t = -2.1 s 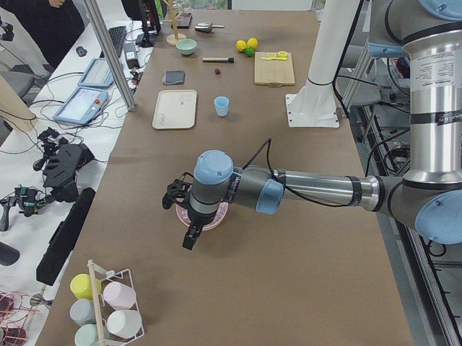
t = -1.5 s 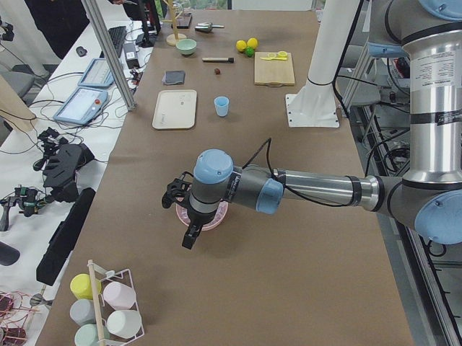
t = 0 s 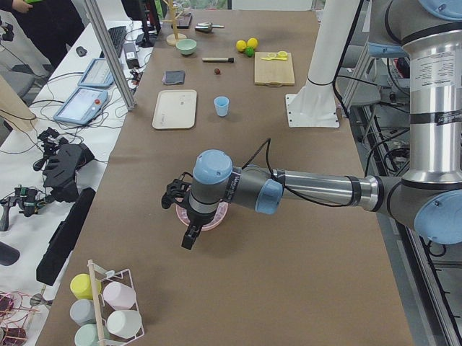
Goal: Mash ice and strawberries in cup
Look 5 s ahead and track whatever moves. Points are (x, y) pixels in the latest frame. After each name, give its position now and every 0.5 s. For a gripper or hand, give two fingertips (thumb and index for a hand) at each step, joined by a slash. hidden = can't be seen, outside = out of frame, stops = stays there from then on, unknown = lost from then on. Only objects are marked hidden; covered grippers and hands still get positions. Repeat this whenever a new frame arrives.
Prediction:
human hand: (32, 6)/(27, 12) outside outside outside outside outside outside (43, 27)/(40, 31) (39, 31)/(36, 35) (34, 36)/(32, 41) (33, 36)/(30, 40)
robot's left gripper: (189, 246)/(201, 223) (188, 246)/(200, 223) (188, 246)/(200, 222) (188, 245)/(200, 222) (188, 246)/(200, 222) (188, 246)/(200, 222) (187, 243)/(200, 220) (180, 226)/(192, 203) (185, 207)/(191, 185) (191, 202)/(193, 181) (198, 199)/(198, 181)

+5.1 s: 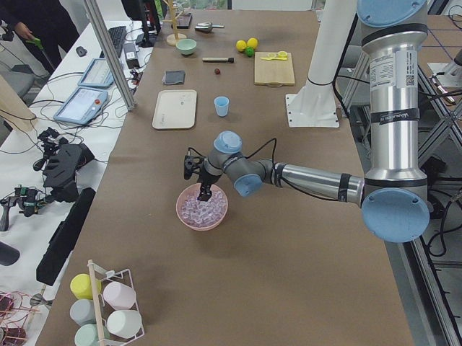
human hand: (33, 35)/(30, 40) (36, 35)/(33, 40) (38, 35)/(35, 40) (40, 35)/(37, 40) (39, 35)/(36, 40) (38, 35)/(36, 40) (40, 35)/(37, 40) (49, 34)/(46, 40) (50, 33)/(47, 38) (44, 35)/(41, 40) (35, 38)/(32, 42)
robot's left gripper: (199, 199)/(199, 183) (203, 200)/(202, 185) (205, 204)/(205, 190) (206, 206)/(206, 192) (205, 205)/(205, 193) (205, 205)/(205, 193) (203, 204)/(203, 193) (203, 204)/(203, 195) (203, 206)/(203, 196) (207, 206)/(207, 196) (207, 206)/(207, 196)

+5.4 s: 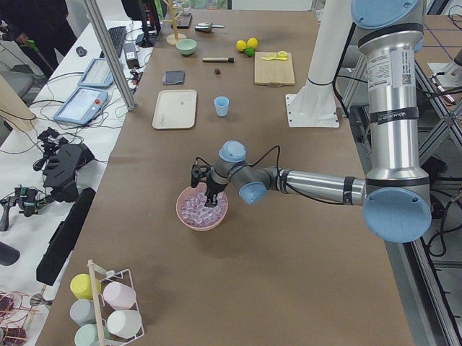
clear ice cube: (212, 205) (212, 204) (212, 203) (207, 198) (197, 183) (184, 152) (206, 116) (220, 95) (222, 99) (224, 102) hidden
human hand: (28, 40)/(25, 44) (36, 37)/(33, 41) (44, 34)/(41, 37) (40, 37)/(38, 41) (35, 41)/(32, 46) (30, 43)/(27, 47) (33, 36)/(30, 40) (35, 33)/(32, 37) (35, 34)/(32, 38) (35, 35)/(32, 40) (39, 35)/(36, 40)
robot's left gripper: (207, 206)/(207, 196) (207, 205)/(208, 195) (208, 204)/(209, 197) (208, 198)/(208, 191) (190, 191)/(191, 183) (179, 151)/(179, 143) (200, 101)/(200, 94) (220, 94)/(220, 88) (221, 98)/(221, 92) (222, 102)/(222, 97) (222, 103)/(222, 91)

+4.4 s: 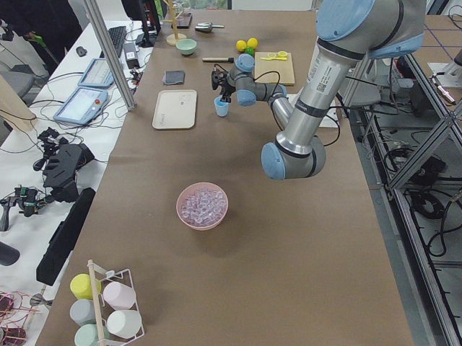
human hand: (35, 35)/(32, 40) (39, 35)/(36, 40) (42, 35)/(40, 40) (45, 36)/(43, 40) (45, 38)/(43, 42) (39, 40)/(36, 44) (31, 42)/(29, 47) (38, 39)/(36, 44) (46, 36)/(44, 41) (49, 35)/(47, 39) (45, 36)/(42, 40)
robot's left gripper: (222, 102)/(222, 96) (222, 102)/(222, 93) (216, 104)/(215, 89) (203, 123)/(204, 108) (194, 166)/(197, 148) (205, 201)/(202, 181) (194, 205)/(194, 185) (190, 200)/(191, 181) (192, 206)/(192, 187) (191, 214)/(192, 195) (192, 216)/(192, 196)

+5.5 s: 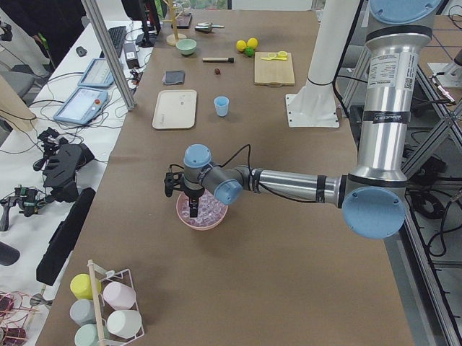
clear ice cube: (198, 215) hidden hidden hidden hidden hidden hidden (199, 208) (198, 206) (196, 188) (194, 169)
human hand: (41, 37)/(38, 40) (38, 38)/(35, 42) (35, 39)/(32, 43) (26, 41)/(23, 45) (29, 41)/(26, 45) (37, 40)/(35, 43) (35, 38)/(32, 42) (33, 38)/(30, 41) (30, 40)/(27, 43) (24, 39)/(21, 43) (20, 38)/(17, 43)
robot's left gripper: (194, 215)/(195, 196) (196, 217)/(197, 198) (198, 217)/(198, 198) (198, 217)/(199, 198) (198, 217)/(199, 199) (198, 216)/(199, 202) (199, 212)/(199, 203) (200, 207)/(201, 198) (197, 204)/(197, 195) (194, 186)/(194, 177) (192, 147)/(191, 138)

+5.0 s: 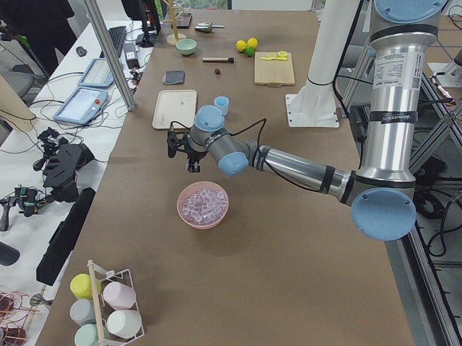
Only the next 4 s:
clear ice cube: (193, 171) (205, 143) (217, 116) (223, 102) (224, 101) hidden hidden hidden hidden
human hand: (19, 38)/(17, 43) (24, 40)/(21, 44) (29, 41)/(26, 45) (29, 42)/(26, 45) (25, 42)/(22, 45) (34, 41)/(31, 45) (32, 41)/(30, 45) (28, 41)/(25, 45) (23, 42)/(20, 45)
robot's left gripper: (191, 150)/(190, 141) (203, 123)/(202, 114) (217, 107)/(216, 99) (221, 101)/(220, 94) (222, 101)/(221, 94) (222, 101)/(221, 92) (222, 103)/(219, 87) (215, 103)/(212, 87) (201, 108)/(199, 92)
robot's right gripper: outside outside outside outside outside (229, 0)/outside outside (217, 2)/outside (212, 16)/(208, 11)

